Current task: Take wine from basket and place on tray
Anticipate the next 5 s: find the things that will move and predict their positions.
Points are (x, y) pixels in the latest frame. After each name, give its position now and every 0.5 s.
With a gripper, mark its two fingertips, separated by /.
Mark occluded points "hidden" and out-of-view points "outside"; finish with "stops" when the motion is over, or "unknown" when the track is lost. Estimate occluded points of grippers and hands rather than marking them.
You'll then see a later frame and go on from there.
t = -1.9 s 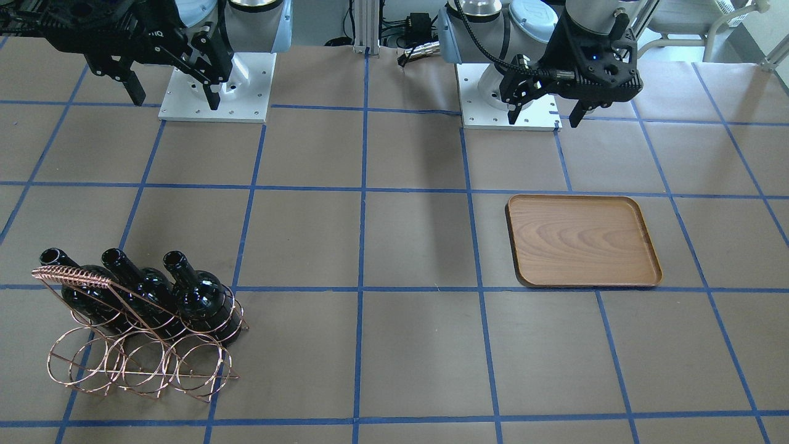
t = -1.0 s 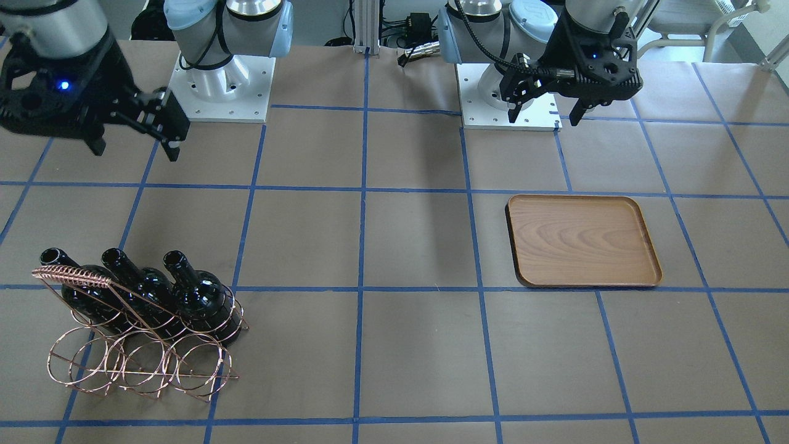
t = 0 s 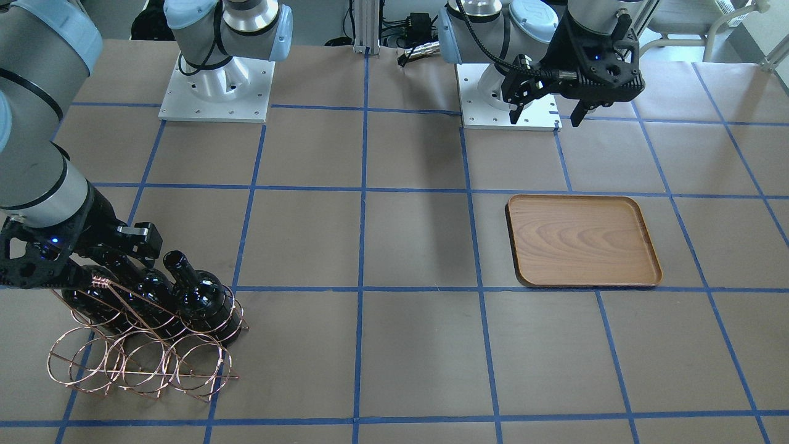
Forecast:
dark wine bottle: (147, 295) (138, 276) (130, 258) (174, 234) (266, 204) (343, 183) (383, 180) (403, 181) (412, 183) stops
robot's left gripper: (570, 124)/(513, 122) (569, 124)/(513, 122) (570, 124)/(513, 122) (579, 123)/(522, 121) (624, 128)/(566, 126) (682, 134)/(626, 131) (696, 134)/(641, 131) (694, 135)/(639, 131) (684, 138)/(630, 132) (676, 137)/(623, 130) (643, 138)/(588, 131)
robot's right gripper: (154, 264)/(103, 261) (139, 271)/(117, 270) (119, 248)/(94, 247) (122, 156)/(96, 154) (247, 131)/(225, 128) (365, 145)/(346, 141) (405, 144)/(387, 142) (414, 145)/(396, 143) (425, 146)/(408, 144) (435, 151)/(397, 145) (367, 143)/(309, 140)

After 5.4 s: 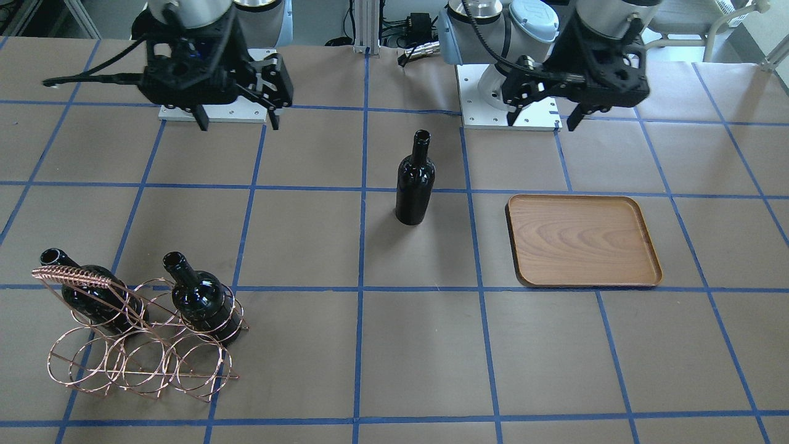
dark wine bottle: (414, 184) (414, 184) (414, 184) (414, 184) (414, 184) (414, 184) (414, 184) (435, 188) (458, 193) (481, 198) (529, 201)
robot's left gripper: (568, 129)/(512, 125) (496, 117)/(441, 106) (454, 120)/(403, 105) (441, 131)/(394, 116) (438, 143)/(393, 127) (437, 153)/(399, 138) (433, 156)/(403, 144) (427, 155)/(406, 146) (427, 154)/(411, 148) (492, 160)/(472, 155) (614, 171)/(594, 166)
robot's right gripper: (275, 129)/(210, 130) (226, 120)/(157, 121) (225, 117)/(156, 119) (224, 119)/(154, 121) (223, 119)/(153, 122) (212, 124)/(140, 125) (212, 124)/(139, 125) (213, 121)/(141, 121) (214, 118)/(142, 117) stops

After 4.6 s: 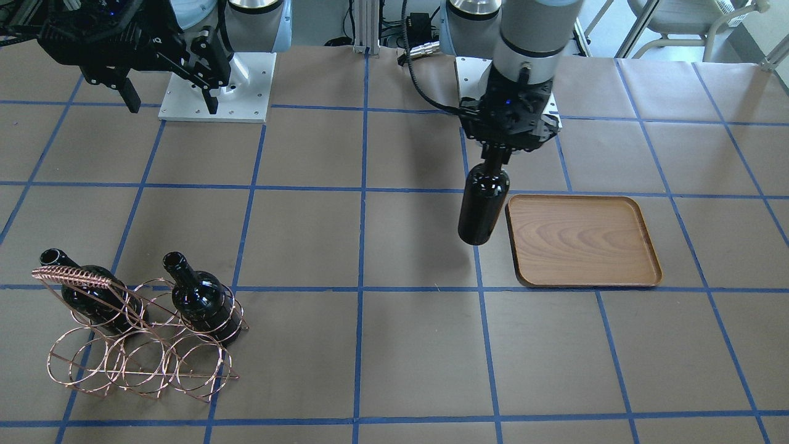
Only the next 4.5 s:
dark wine bottle: (483, 199) (534, 202) (586, 205) (610, 208) stops
robot's left gripper: (504, 161)/(485, 156) (626, 173)/(606, 167) (656, 178)/(639, 172) (649, 185)/(632, 178) (650, 190)/(632, 183) (671, 181)/(624, 169) (650, 151)/(596, 155) (593, 130)/(534, 130) (573, 118)/(515, 114) (571, 114)/(514, 111)

